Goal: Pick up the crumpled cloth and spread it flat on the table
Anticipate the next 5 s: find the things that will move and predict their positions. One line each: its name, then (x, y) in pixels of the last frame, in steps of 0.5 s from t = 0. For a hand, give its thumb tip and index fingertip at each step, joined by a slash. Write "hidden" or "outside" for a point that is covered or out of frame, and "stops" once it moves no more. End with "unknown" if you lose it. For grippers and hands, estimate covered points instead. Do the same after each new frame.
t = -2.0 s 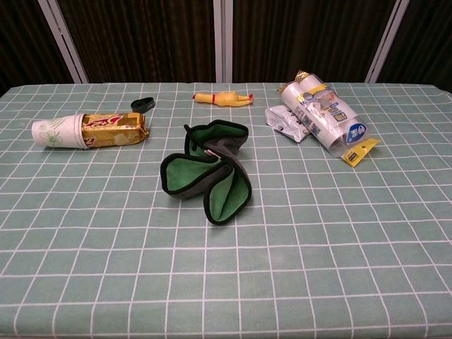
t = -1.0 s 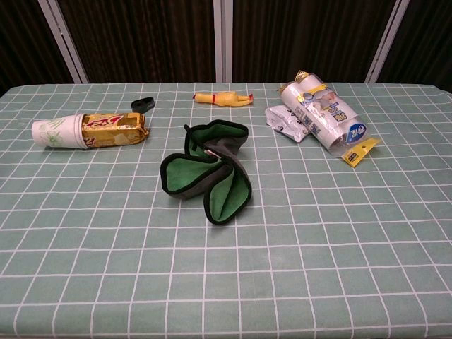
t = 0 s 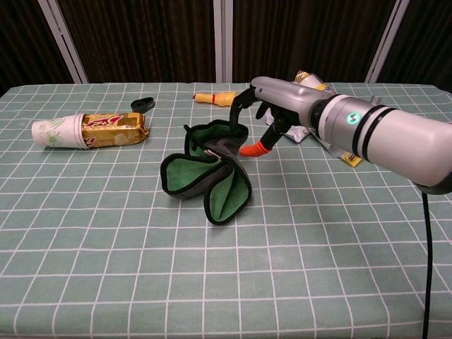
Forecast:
green and grey cloth: (210, 170) (210, 170) (213, 171) (220, 172) (221, 168) (216, 151) (200, 136) (181, 140) (174, 145) (158, 146) (148, 144)
left robot hand: outside outside outside outside outside outside outside outside (35, 154)/(52, 129) (52, 149)/(65, 136) (70, 146)/(76, 136)
right robot hand: (239, 151)/(233, 130) (198, 150)/(194, 137) (206, 158)/(202, 146) (220, 154)/(216, 142) (223, 137)/(224, 123) (215, 85)/(209, 72) (169, 55)/(157, 41) (146, 69)/(127, 57) (130, 79)/(117, 66) (101, 78)/(95, 62) (90, 71)/(86, 55)

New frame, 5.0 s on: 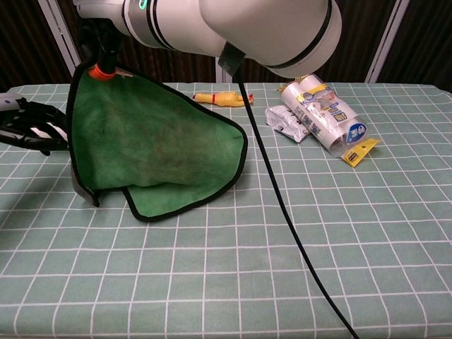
green and grey cloth: (148, 144) (145, 138) (152, 131) (155, 128) (152, 126) (155, 110) (171, 78) (185, 89) (187, 127) (183, 165) (184, 196)
left robot hand: (70, 146)/(76, 136) (83, 162)/(85, 143) (80, 158)/(83, 140) (76, 144)/(75, 129) (67, 121)/(65, 111) (57, 82)/(54, 71) (76, 47)/(74, 37) (91, 69)/(93, 58) (90, 117)/(93, 105) (85, 160)/(88, 148) (81, 198)/(88, 186)
right robot hand: (90, 71)/(86, 55) (90, 57)/(88, 40) (111, 45)/(111, 28) (125, 44)/(125, 26) (136, 43)/(136, 27) (182, 28)/(178, 13) (206, 8)/(201, 4) (231, 33)/(224, 27) (247, 84)/(234, 73) (253, 136)/(236, 123) (256, 182)/(238, 165)

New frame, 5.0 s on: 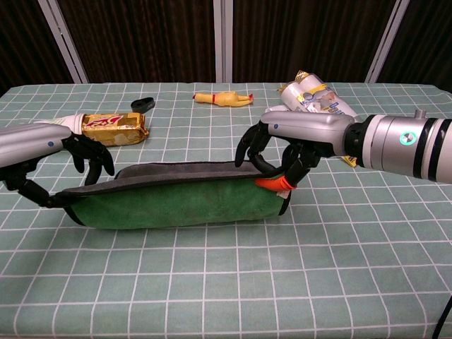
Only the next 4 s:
green and grey cloth: (184, 196) (184, 208) (184, 214) (184, 234) (187, 237) stops
left robot hand: (81, 198)/(88, 186) (85, 227)/(109, 201) (85, 225)/(114, 189) (78, 216)/(107, 181) (76, 206)/(102, 172) (66, 185)/(87, 154) (60, 181)/(80, 150) (58, 178)/(78, 146) outside
right robot hand: (256, 182)/(238, 165) (253, 205)/(232, 183) (251, 217)/(230, 194) (272, 271)/(237, 230) (281, 287)/(232, 205) (295, 268)/(244, 187) (282, 266)/(236, 189) (331, 233)/(284, 153) (396, 177)/(353, 93)

